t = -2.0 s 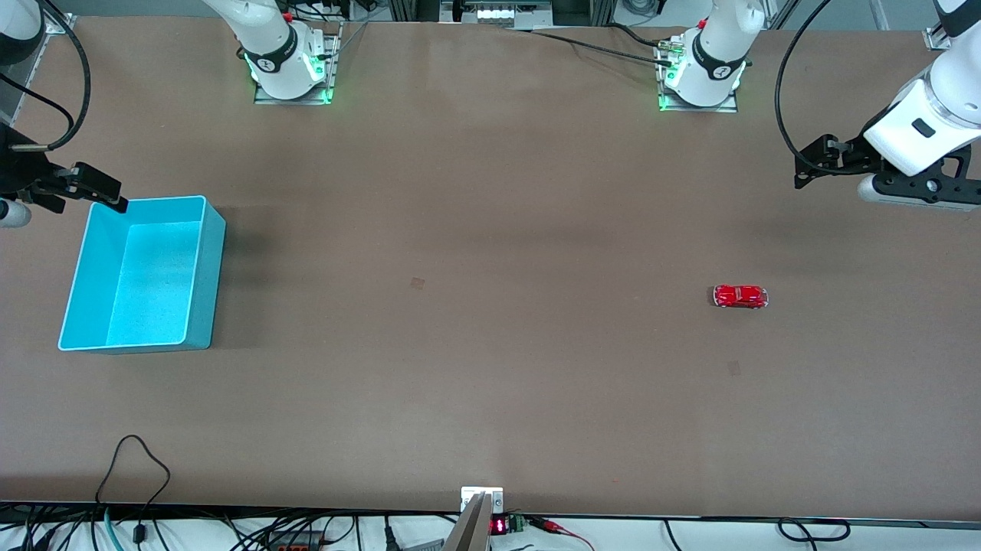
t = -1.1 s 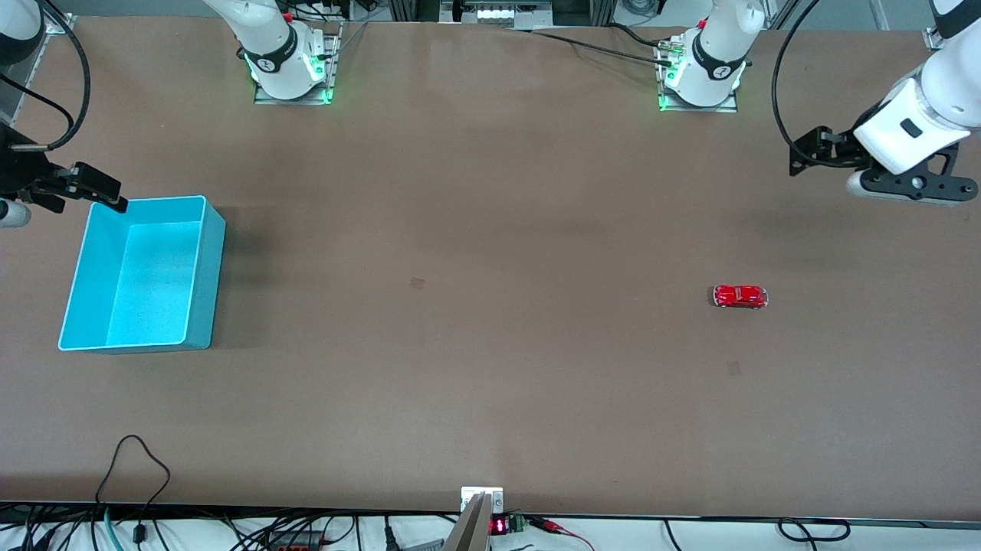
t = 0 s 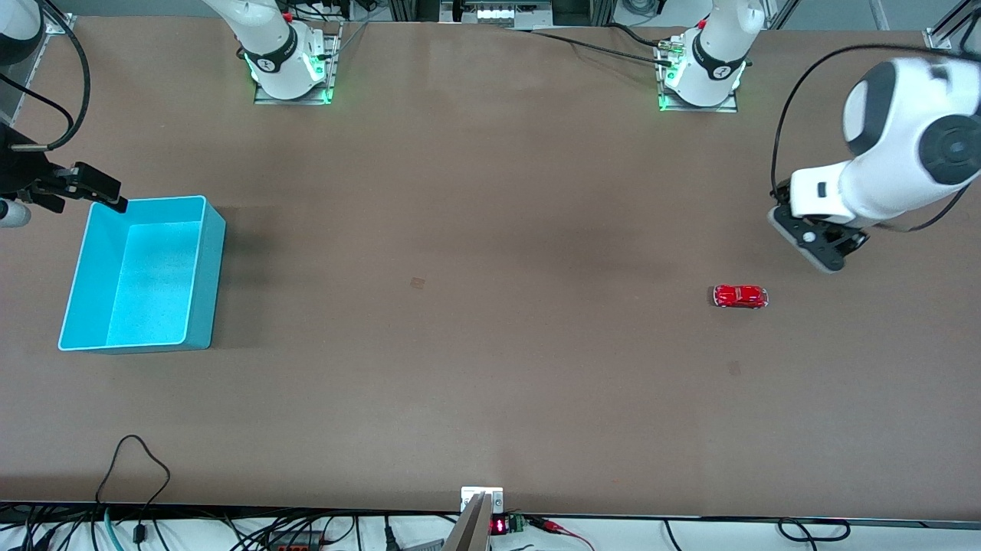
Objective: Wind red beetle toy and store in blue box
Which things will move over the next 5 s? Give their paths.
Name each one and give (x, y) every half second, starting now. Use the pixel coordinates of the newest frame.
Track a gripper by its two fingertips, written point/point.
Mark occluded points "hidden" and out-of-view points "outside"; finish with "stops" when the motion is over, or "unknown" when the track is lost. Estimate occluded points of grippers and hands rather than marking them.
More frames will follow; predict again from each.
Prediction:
red beetle toy car: (740, 295) (740, 295) (740, 295) (740, 295) (740, 295) (757, 295) (794, 295) (762, 294) (637, 288) (475, 281) (343, 273)
robot's left gripper: (778, 207)/(816, 241) (772, 257)/(791, 298) (751, 273)/(761, 311) (742, 278)/(749, 306) (742, 285)/(746, 302) (761, 286)/(765, 303) (800, 287)/(804, 304) (807, 285)/(816, 318) (830, 259)/(845, 301) (849, 222)/(881, 263) (869, 196)/(917, 226)

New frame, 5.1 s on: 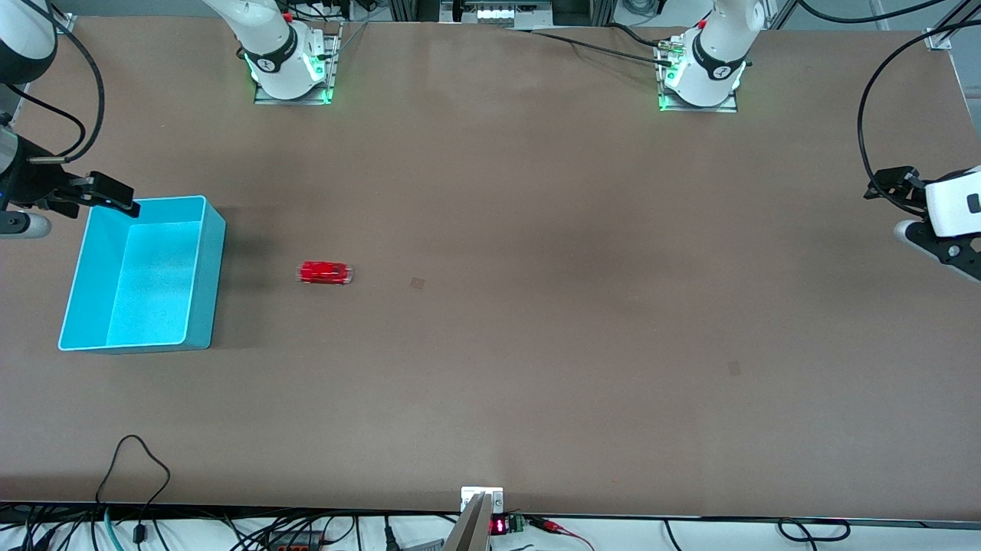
red beetle toy car: (325, 272) (258, 269) (247, 268) (247, 268) (247, 268) (247, 268) (247, 268) (247, 268) (248, 268) (238, 277) (207, 280)
robot's left gripper: (869, 194)/(919, 221) (850, 192)/(906, 210) (832, 200)/(892, 206) (833, 220)/(890, 218) (831, 197)/(890, 198) (818, 193)/(881, 196) stops
robot's right gripper: (79, 213)/(135, 212) (94, 215)/(150, 212) (140, 236)/(193, 230) (194, 274)/(238, 250) (223, 287)/(246, 248) (226, 294)/(236, 254) (242, 284)/(249, 245) (245, 287)/(252, 250) (251, 284)/(255, 260) (242, 290)/(247, 270) (203, 297)/(222, 280)

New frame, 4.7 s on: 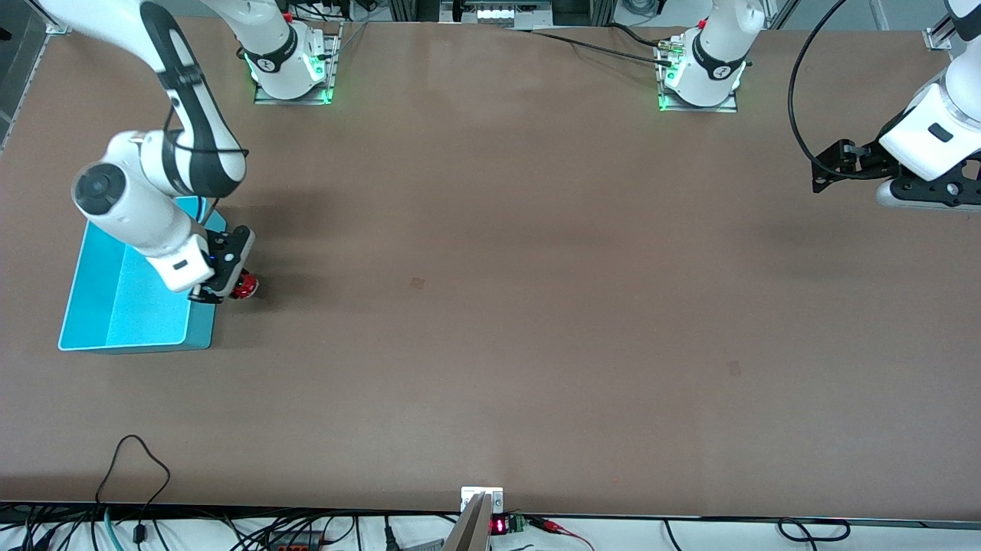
red beetle toy car: (235, 280) (188, 279) (152, 277) (154, 271) (173, 272) stops
robot's right gripper: (231, 295)/(241, 275) (176, 297)/(198, 284) (128, 286)/(152, 285) (143, 279)/(164, 278) (161, 282)/(180, 283) (149, 284)/(184, 286) (120, 285)/(160, 284) (100, 273)/(147, 271) (101, 240)/(152, 244) (54, 211)/(110, 216) (70, 195)/(124, 200)

